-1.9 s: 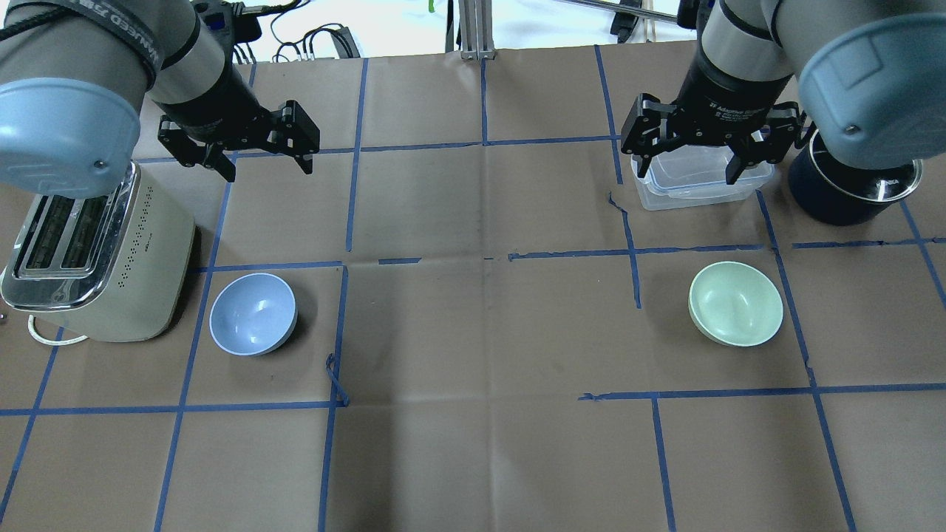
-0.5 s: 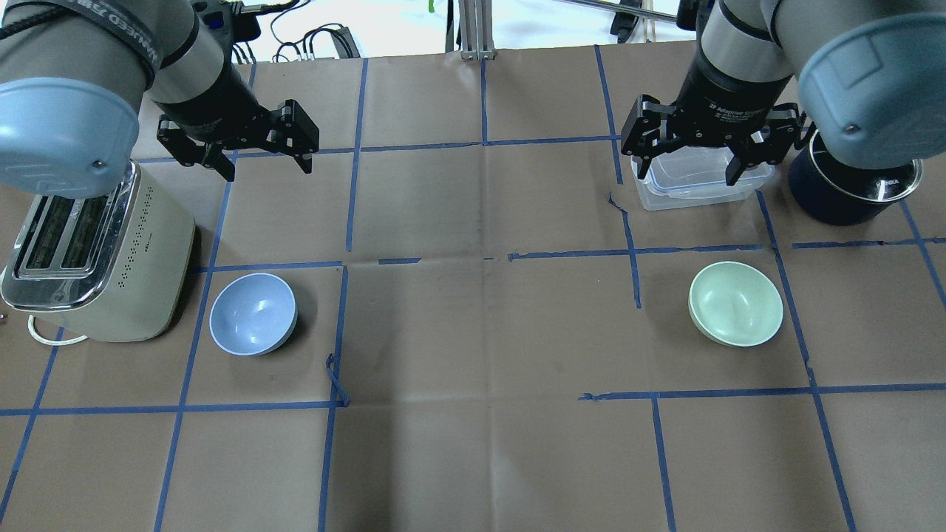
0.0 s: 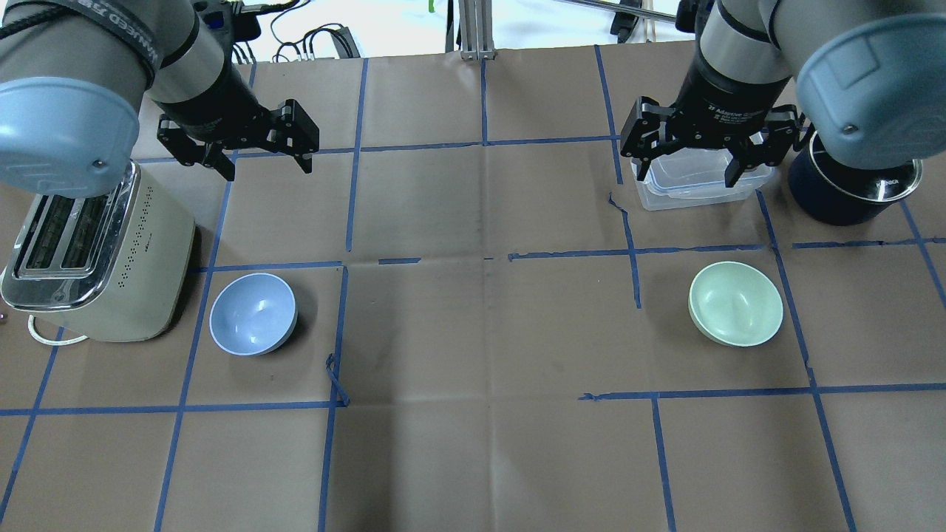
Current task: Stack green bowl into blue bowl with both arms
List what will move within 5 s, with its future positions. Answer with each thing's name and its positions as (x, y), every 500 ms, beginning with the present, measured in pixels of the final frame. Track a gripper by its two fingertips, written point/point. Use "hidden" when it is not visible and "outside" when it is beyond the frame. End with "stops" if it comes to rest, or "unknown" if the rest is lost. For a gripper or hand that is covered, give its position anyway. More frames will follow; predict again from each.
blue bowl: (253, 315) (253, 315) (253, 315) (253, 315) (253, 315) (253, 315) (253, 312) (267, 298) (332, 266) (418, 245) (466, 241)
robot's left gripper: (236, 175)/(306, 167) (234, 176)/(304, 168) (222, 210)/(289, 203) (239, 287)/(298, 280) (261, 309)/(315, 304) (271, 311)/(318, 306) (292, 310)/(296, 309) (301, 293)/(304, 293) (370, 255)/(373, 255) (458, 236)/(461, 235) (506, 227)/(508, 227)
robot's right gripper: (643, 174)/(723, 181) (644, 176)/(724, 183) (650, 172)/(730, 179) (694, 162)/(775, 166) (786, 166)/(867, 165) (807, 223)/(883, 222) (797, 250)/(865, 250) (768, 278)/(829, 280) (750, 302)/(809, 302) (744, 314)/(802, 314) (747, 315)/(795, 316)

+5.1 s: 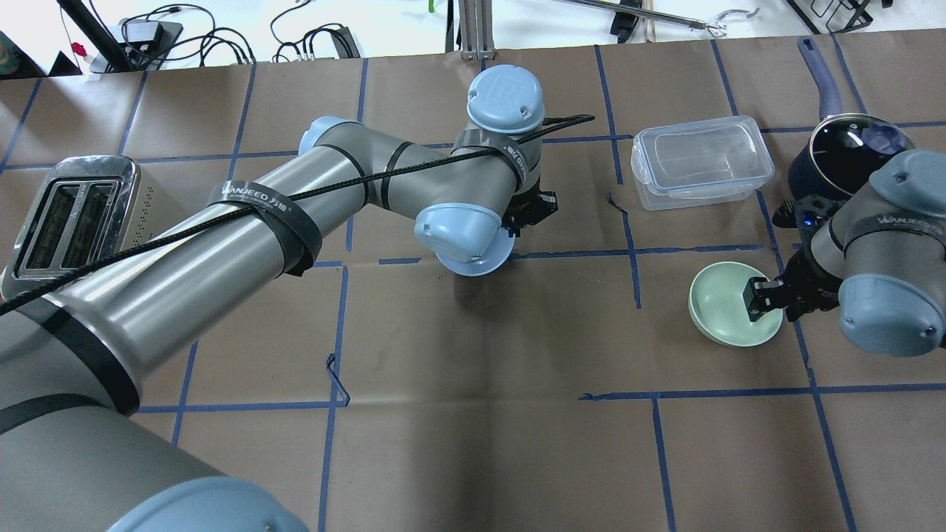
green bowl: (736, 304) (726, 303) (729, 297) (744, 249) (760, 199) (719, 165) (605, 164) (535, 177) (508, 203) (480, 229) (475, 236)
robot's left gripper: (510, 231)/(512, 231) (510, 246)/(515, 245) (499, 230)/(542, 224) (458, 195)/(518, 184) (348, 188)/(416, 174) (264, 207)/(338, 197) (241, 204)/(315, 197) (244, 202)/(317, 196) stops
robot's right gripper: (749, 314)/(789, 315) (755, 310)/(771, 310) (767, 299)/(770, 299) (797, 250)/(799, 250) (826, 206)/(829, 206) (767, 175)/(771, 175) (653, 171)/(656, 172) (551, 186)/(554, 187) (516, 217)/(519, 218) (518, 239)/(520, 239) (514, 244)/(522, 245)

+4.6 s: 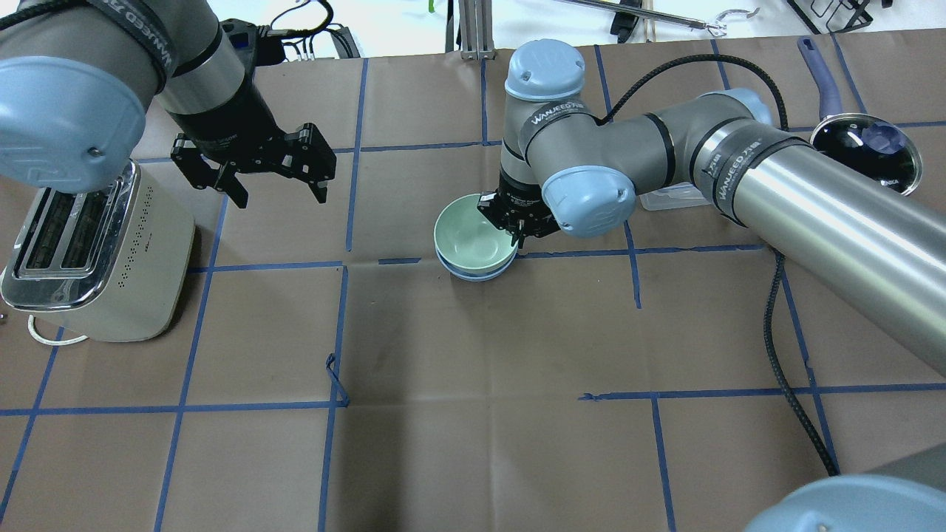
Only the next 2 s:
robot's right gripper: (518, 241)/(521, 242) (509, 242)/(524, 246) (488, 207)/(545, 221) (525, 172)/(592, 183) (607, 190)/(684, 197)

